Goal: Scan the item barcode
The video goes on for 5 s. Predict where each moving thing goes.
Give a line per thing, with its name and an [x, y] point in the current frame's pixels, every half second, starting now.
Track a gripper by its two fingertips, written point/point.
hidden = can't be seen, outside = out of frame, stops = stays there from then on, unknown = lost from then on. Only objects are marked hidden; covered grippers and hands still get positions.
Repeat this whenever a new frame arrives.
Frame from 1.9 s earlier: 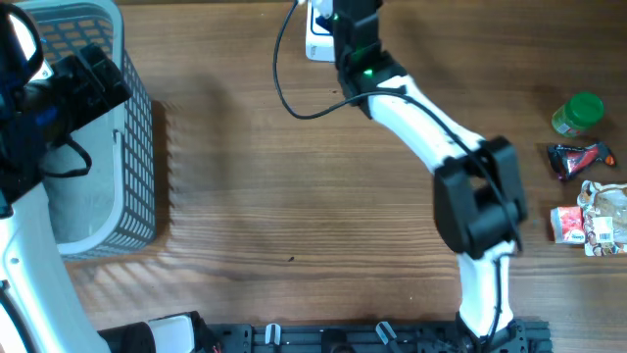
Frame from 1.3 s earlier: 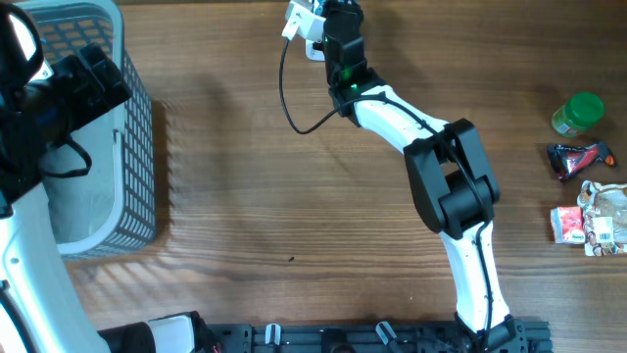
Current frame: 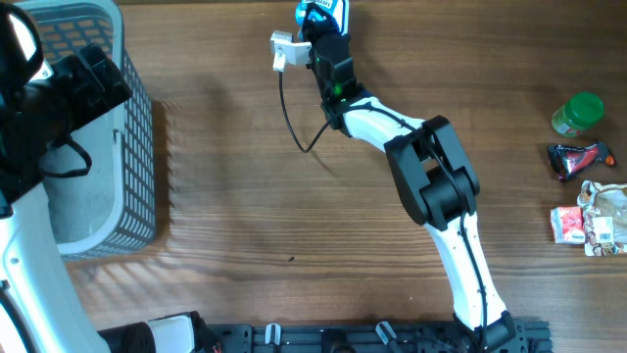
blue Listerine mouthwash bottle: [322, 13] [321, 14] hidden [549, 12] [536, 46] hidden [541, 137] stops
robot's left gripper: [50, 104]/[114, 70] [50, 104]/[114, 70] [50, 104]/[114, 70] [50, 104]/[114, 70] [50, 104]/[114, 70] [50, 104]/[114, 70] [50, 104]/[114, 70] [50, 104]/[114, 70] [1, 3]/outside outside outside/[81, 177]
robot's right gripper: [310, 18]/[310, 5] [310, 16]/[309, 4] outside outside [520, 19]/[533, 16] [508, 86]/[524, 88] [507, 113]/[550, 131] outside outside [615, 109]/outside outside

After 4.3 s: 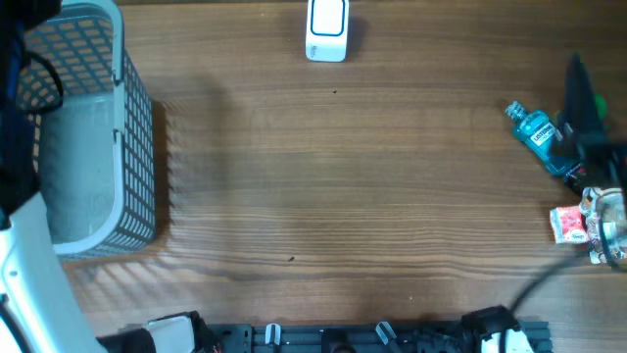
robot's left gripper: outside outside/[77, 105] outside/[50, 296] outside outside/[101, 269] [57, 198]/[143, 195] [86, 186]/[166, 190] [101, 184]/[171, 184] [111, 176]/[180, 175] stops
robot's right gripper: [578, 57]/outside outside outside outside [489, 200]/[566, 173] [461, 174]/[522, 163] [444, 182]/[496, 177] stops

